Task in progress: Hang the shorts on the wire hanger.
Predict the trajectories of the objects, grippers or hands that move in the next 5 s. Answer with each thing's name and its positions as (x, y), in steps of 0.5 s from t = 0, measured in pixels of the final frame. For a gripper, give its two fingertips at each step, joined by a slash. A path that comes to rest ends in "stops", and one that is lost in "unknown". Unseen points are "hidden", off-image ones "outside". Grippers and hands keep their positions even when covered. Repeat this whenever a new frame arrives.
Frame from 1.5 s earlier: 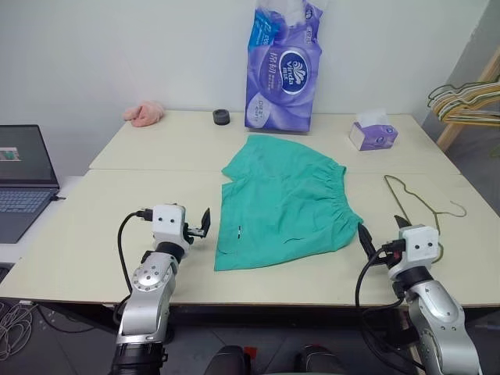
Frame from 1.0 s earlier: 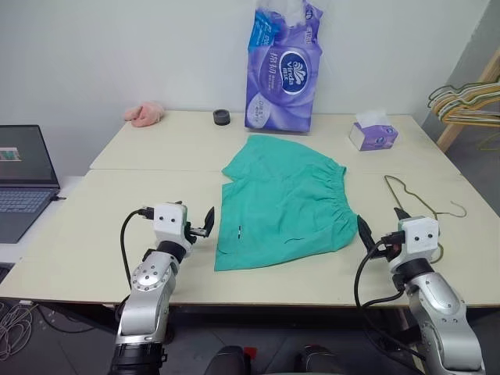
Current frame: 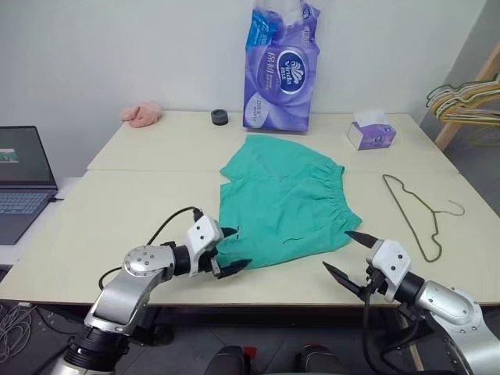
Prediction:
green shorts: (281, 204) (279, 202) (277, 201) (275, 198) (271, 199) (268, 217) (271, 241) (273, 250) (271, 250) stops
olive green wire hanger: (420, 213) (417, 212) (414, 210) (412, 208) (410, 207) (410, 207) (411, 208) (412, 208) (412, 208) (406, 203) (405, 207)
left gripper: (237, 230)/(252, 260) (238, 237)/(248, 256) (239, 243)/(244, 252) (236, 239)/(240, 244) (232, 244)/(235, 248) (223, 275)/(226, 280) (223, 302)/(224, 316) (235, 295)/(233, 331) (270, 215)/(280, 251) (286, 208)/(295, 245) (286, 207)/(295, 245)
right gripper: (322, 261)/(345, 232) (332, 254)/(350, 224) (343, 247)/(356, 216) (341, 240)/(343, 211) (332, 232)/(328, 215) (335, 246)/(334, 243) (350, 281)/(345, 267) (362, 295)/(349, 253) (386, 216)/(416, 203) (413, 234)/(437, 221) (416, 239)/(425, 233)

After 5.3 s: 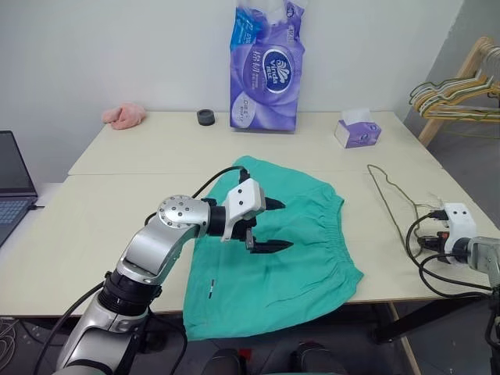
olive green wire hanger: (404, 208) (355, 197) (307, 186) (282, 194) (276, 200) (276, 199) (285, 206) (299, 223) (296, 227) (315, 217) (350, 218)
left gripper: (286, 206)/(294, 244) (261, 194)/(270, 224) (235, 182)/(247, 204) (239, 201)/(247, 225) (244, 225)/(247, 239) (244, 231)/(247, 237) (246, 231)/(248, 237) (255, 241)/(256, 248) (252, 241)/(253, 248) (239, 200)/(243, 212) (229, 180)/(235, 194)
right gripper: (416, 241)/(419, 237) (386, 218)/(387, 213) (356, 194)/(356, 189) (333, 194)/(333, 189) (326, 196)/(326, 191) (328, 219)/(327, 197) (334, 226)/(344, 188) (328, 256)/(334, 221) (328, 253)/(330, 249) (343, 255)/(345, 251) (369, 271)/(372, 267)

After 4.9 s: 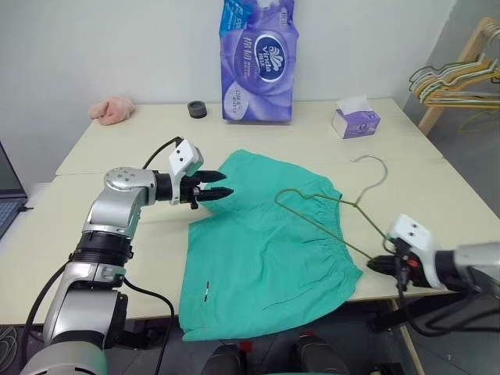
green shorts: (264, 248) (263, 249) (262, 249) (261, 248) (259, 247) (257, 246) (259, 244) (261, 241) (257, 245) (252, 253) (252, 254)
olive green wire hanger: (345, 214) (368, 233) (391, 252) (387, 248) (376, 242) (358, 227) (341, 206) (323, 185) (305, 194) (289, 211) (288, 213)
left gripper: (227, 177)/(234, 191) (238, 195)/(243, 210) (248, 213)/(252, 229) (239, 194)/(245, 210) (238, 188)/(244, 203) (237, 182)/(244, 198) (236, 162)/(247, 182) (235, 142)/(250, 167) (247, 157)/(252, 189) (258, 193)/(251, 227) (251, 207)/(251, 225)
right gripper: (366, 266)/(369, 262) (382, 290)/(384, 286) (397, 315)/(399, 311) (393, 310)/(395, 306) (382, 300)/(385, 296) (363, 281)/(365, 277) (348, 258)/(349, 255) (332, 235)/(334, 232) (325, 234)/(326, 231) stops

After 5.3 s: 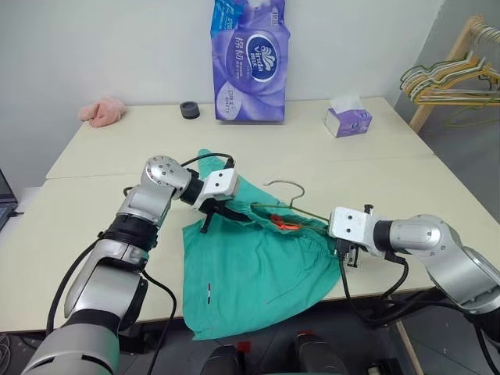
green shorts: (252, 254) (254, 253) (254, 253) (254, 253) (267, 252) (268, 253) (274, 251) (280, 247) (283, 245) (287, 243) (290, 241)
olive green wire hanger: (287, 214) (287, 213) (287, 213) (284, 211) (282, 210) (282, 213) (289, 210) (289, 207) (284, 206) (282, 204) (280, 202)
right gripper: (324, 237)/(326, 230) (370, 255)/(380, 221) (319, 266)/(341, 248) (329, 255)/(331, 252) (355, 245)/(357, 242) (355, 248)/(357, 245) (348, 231)/(351, 228) (350, 223)/(352, 219) (349, 222)/(351, 218) (341, 217)/(342, 214) (334, 214)/(335, 210)

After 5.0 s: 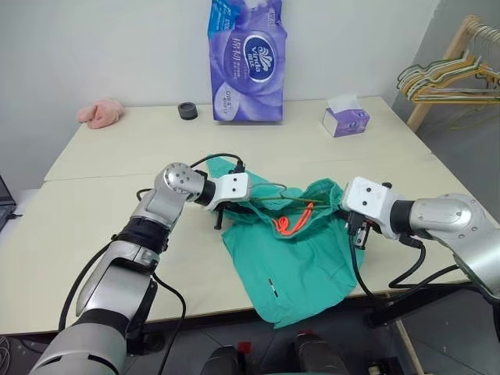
green shorts: (290, 241) (293, 241) (296, 241) (295, 242) (293, 242) (292, 245) (304, 243) (316, 242) (337, 227) (402, 220) (480, 200)
olive green wire hanger: (280, 202) (283, 202) (286, 203) (287, 204) (286, 205) (287, 204) (310, 193) (332, 181) (378, 161) (492, 163) hidden
left gripper: (252, 211)/(255, 214) (254, 211)/(256, 214) (255, 210)/(258, 213) (258, 204)/(259, 212) (261, 195)/(260, 210) (253, 179)/(252, 205) (248, 171)/(250, 197) (243, 164)/(249, 190) (277, 159)/(287, 184) (361, 134)/(376, 166) (437, 116)/(457, 157)
right gripper: (334, 214)/(335, 210) (339, 225)/(346, 207) (345, 235)/(357, 204) (338, 235)/(350, 209) (335, 230)/(341, 216) (333, 227)/(334, 223) (346, 232)/(348, 228) (359, 238)/(361, 234) (383, 230)/(385, 227) (459, 236)/(462, 233) outside

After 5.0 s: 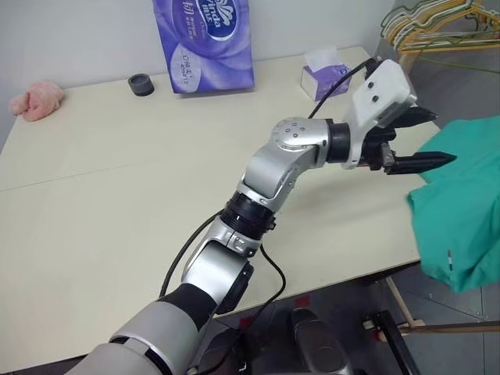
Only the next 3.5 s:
green shorts: (480, 200) (495, 206) (495, 222) (495, 225) (495, 225) (495, 227) (495, 228) (497, 238)
left gripper: (437, 116)/(457, 157) (482, 90)/(498, 141) (497, 104)/(498, 159) (498, 120)/(498, 178) (498, 142)/(498, 202) (498, 145)/(498, 205) (498, 138)/(498, 192) (309, 130)/(328, 155)

